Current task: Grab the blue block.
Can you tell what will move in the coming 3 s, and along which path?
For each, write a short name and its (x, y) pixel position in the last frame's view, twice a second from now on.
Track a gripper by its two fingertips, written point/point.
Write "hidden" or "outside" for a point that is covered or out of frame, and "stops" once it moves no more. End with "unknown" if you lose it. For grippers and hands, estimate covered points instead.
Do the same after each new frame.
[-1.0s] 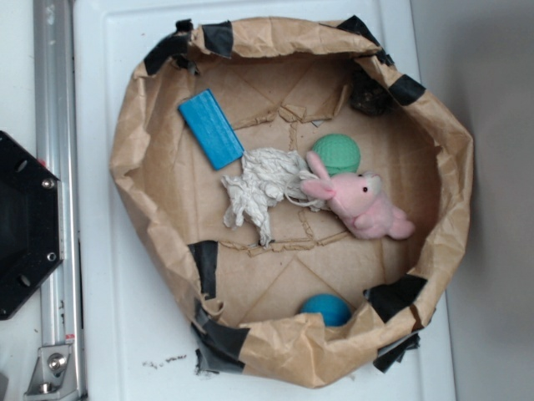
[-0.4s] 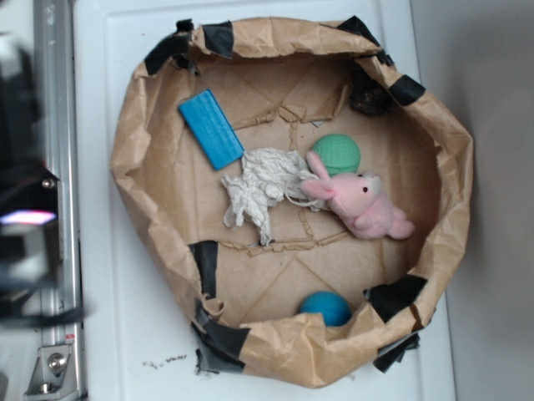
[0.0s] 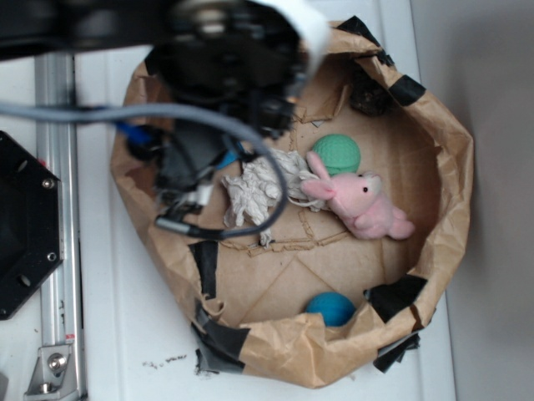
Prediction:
blue rectangular block: (211, 129) hidden (211, 129) (212, 129) (214, 126) (233, 117) (253, 107)
robot's right gripper: (225, 97)/(196, 192) (263, 128)/(220, 198) (236, 117)/(187, 176) (238, 104)/(191, 161) (245, 107)/(207, 157) (242, 114)/(209, 160) (259, 92)/(246, 161)

